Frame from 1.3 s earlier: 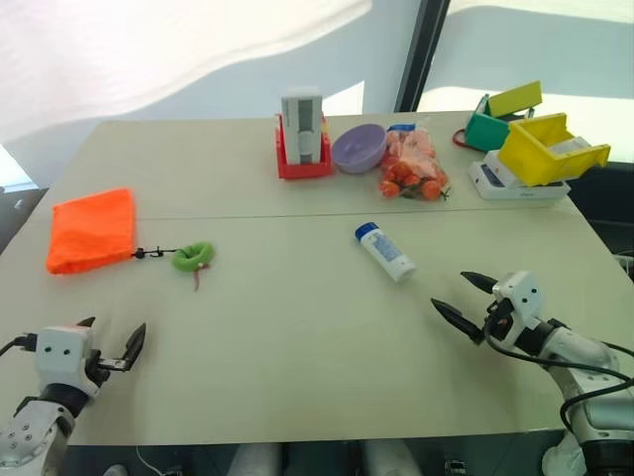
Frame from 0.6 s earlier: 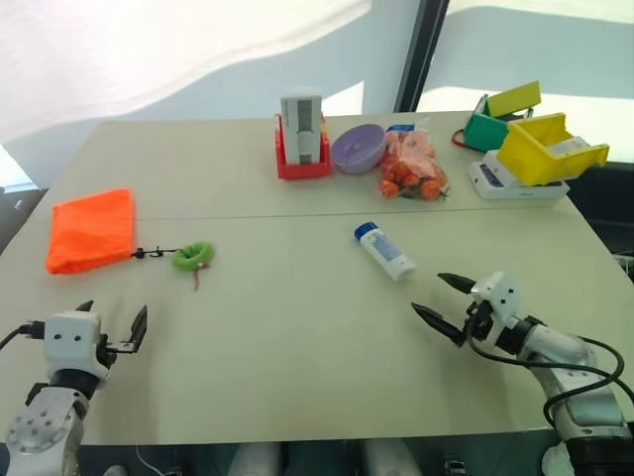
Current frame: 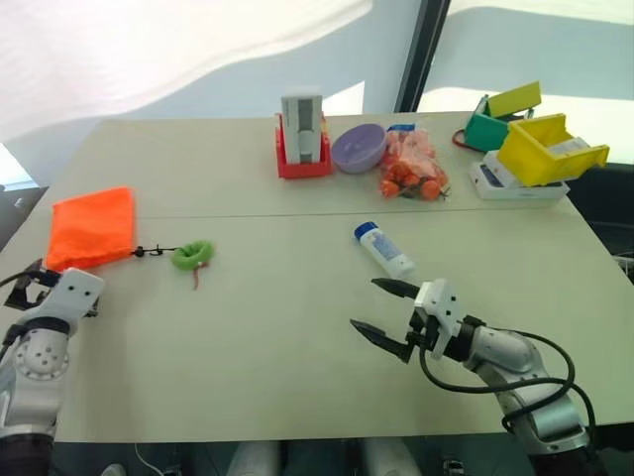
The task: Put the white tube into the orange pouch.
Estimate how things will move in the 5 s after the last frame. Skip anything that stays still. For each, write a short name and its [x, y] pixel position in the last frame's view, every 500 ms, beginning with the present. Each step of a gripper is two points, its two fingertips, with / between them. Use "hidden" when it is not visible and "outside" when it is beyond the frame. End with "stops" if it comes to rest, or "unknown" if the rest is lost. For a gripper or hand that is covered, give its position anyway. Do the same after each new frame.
orange drawstring pouch: [92, 231] [100, 229] [108, 228] [130, 229] [255, 245] [272, 257] [267, 263] stops
white tube with blue cap: [385, 252] [385, 252] [385, 252] [385, 252] [385, 252] [385, 252] [385, 252] [383, 251] [371, 263] [369, 270] [363, 275]
green plush charm: [193, 257] [191, 256] [190, 255] [200, 253] [311, 263] [339, 263] [341, 262] [340, 262] [329, 277] [325, 287] [323, 293]
left gripper: [43, 259]/[91, 275] [80, 256]/[114, 267] [118, 252]/[136, 259] [179, 247]/[184, 250] [301, 224]/[304, 227] [275, 249]/[280, 253] [251, 269]/[257, 273] [253, 278]/[258, 282] [259, 270]/[264, 274] stops
right gripper: [371, 281]/[350, 319] [371, 283]/[349, 322] [371, 286]/[348, 325] [371, 287]/[348, 325] [371, 278]/[348, 316] [384, 268]/[358, 300] [396, 261]/[369, 285] [406, 256]/[379, 271] [400, 264]/[378, 282] [402, 272]/[379, 290] [401, 279]/[378, 297]

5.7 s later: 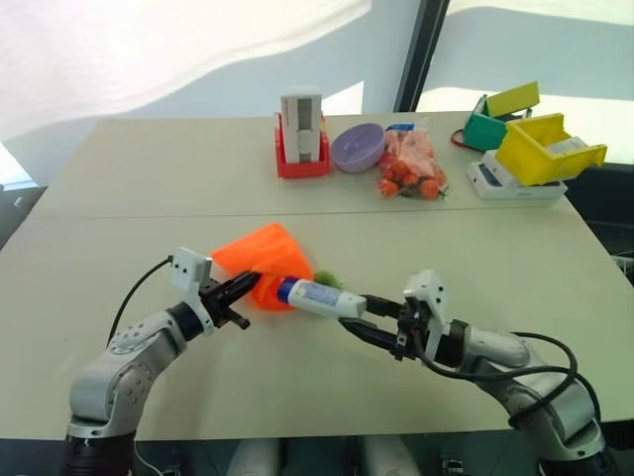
orange drawstring pouch: [266, 266] [269, 265] [271, 264] [258, 252] [262, 255] [269, 269] [249, 278] [250, 295] [224, 299] [230, 299] [233, 298]
white tube with blue cap: [321, 298] [317, 296] [308, 282] [280, 258] [295, 246] [280, 265] [265, 279] [258, 287] [236, 297] [239, 298] [243, 298]
green plush charm: [324, 291] [325, 292] [322, 295] [324, 289] [321, 271] [328, 273] [316, 267] [313, 266] [306, 269] [305, 269] [321, 262]
left gripper: [257, 272]/[262, 275] [278, 273]/[283, 276] [301, 277]/[306, 280] [288, 277]/[293, 281] [279, 276]/[284, 279] [305, 289]/[309, 293] [297, 294]/[301, 297] [271, 289]/[276, 292] [207, 291]/[212, 294] [219, 287]/[236, 296] [204, 278]/[226, 287]
right gripper: [358, 296]/[338, 318] [353, 293]/[333, 316] [343, 280]/[322, 300] [311, 262]/[294, 281] [330, 248]/[308, 262] [311, 257]/[303, 278] [293, 270]/[288, 294] [297, 265]/[276, 302] [322, 256]/[302, 293] [315, 257]/[299, 292] [320, 261]/[315, 273]

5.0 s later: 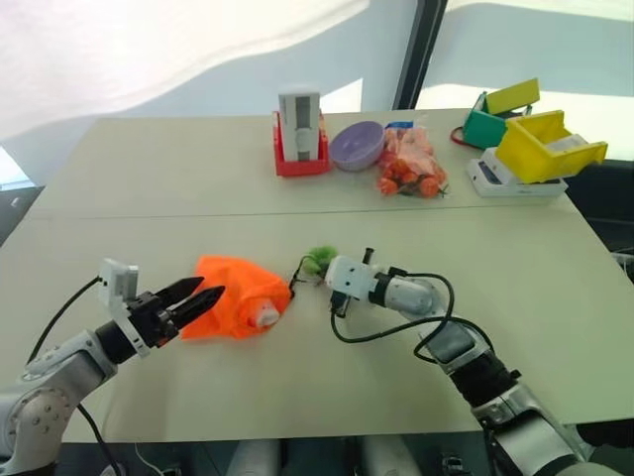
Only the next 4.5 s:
orange drawstring pouch: [233, 298] [244, 299] [246, 300] [244, 301] [244, 301] [245, 301] [244, 301] [245, 301] [243, 301] [234, 300]
white tube with blue cap: [243, 298] [255, 299] [256, 300] [254, 301] [254, 301] [254, 301] [254, 301] [254, 301] [253, 301] [245, 300]
green plush charm: [321, 262] [384, 250] [376, 248] [364, 251] [353, 266] [353, 274] [354, 277] [352, 274] [367, 238] [387, 211]
left gripper: [204, 278]/[226, 287] [240, 264]/[260, 275] [287, 246]/[308, 272] [308, 250]/[320, 283] [323, 252]/[323, 288] [329, 256]/[319, 295] [324, 264]/[317, 286] [324, 272]/[321, 279] [310, 276]/[308, 285] [291, 275]/[289, 285]
right gripper: [320, 261]/[315, 273] [389, 252]/[381, 260] [384, 249]/[377, 258] [372, 251]/[364, 260] [364, 264]/[355, 275] [364, 274]/[355, 286] [365, 277]/[357, 289] [363, 274]/[355, 286] [373, 239]/[365, 247] [399, 205]/[393, 212]

